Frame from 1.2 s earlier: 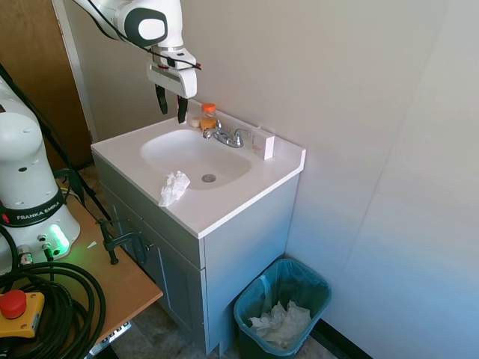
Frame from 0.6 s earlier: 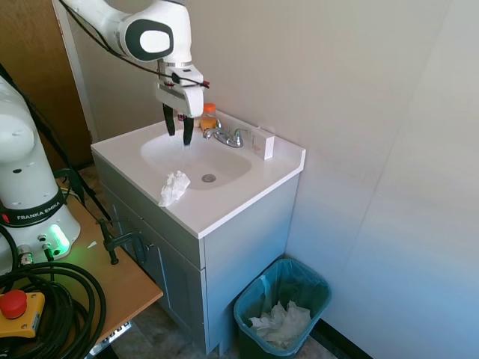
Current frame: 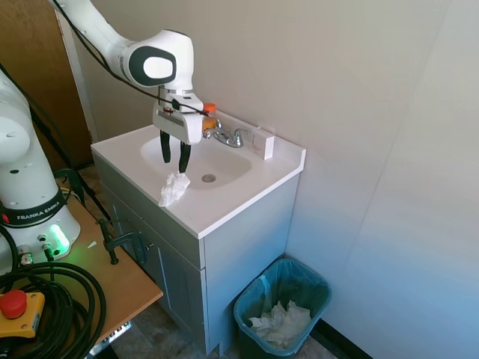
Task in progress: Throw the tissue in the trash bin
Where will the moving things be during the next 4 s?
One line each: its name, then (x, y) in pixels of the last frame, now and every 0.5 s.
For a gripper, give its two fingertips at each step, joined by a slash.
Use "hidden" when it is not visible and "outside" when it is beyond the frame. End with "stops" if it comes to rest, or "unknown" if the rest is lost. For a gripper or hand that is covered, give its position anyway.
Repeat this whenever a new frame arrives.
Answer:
crumpled white tissue: (174, 188) (174, 188) (174, 188) (176, 187) (195, 187) (238, 192) (282, 196) (290, 242) (274, 315)
white robot gripper with black fingers: (167, 162)/(182, 173) (170, 170)/(184, 181) (173, 175)/(184, 185) (177, 178)/(183, 184) (199, 182)/(201, 184) (244, 185)/(246, 187) (289, 189)/(291, 191) (305, 186)/(307, 192) (301, 179)/(305, 191)

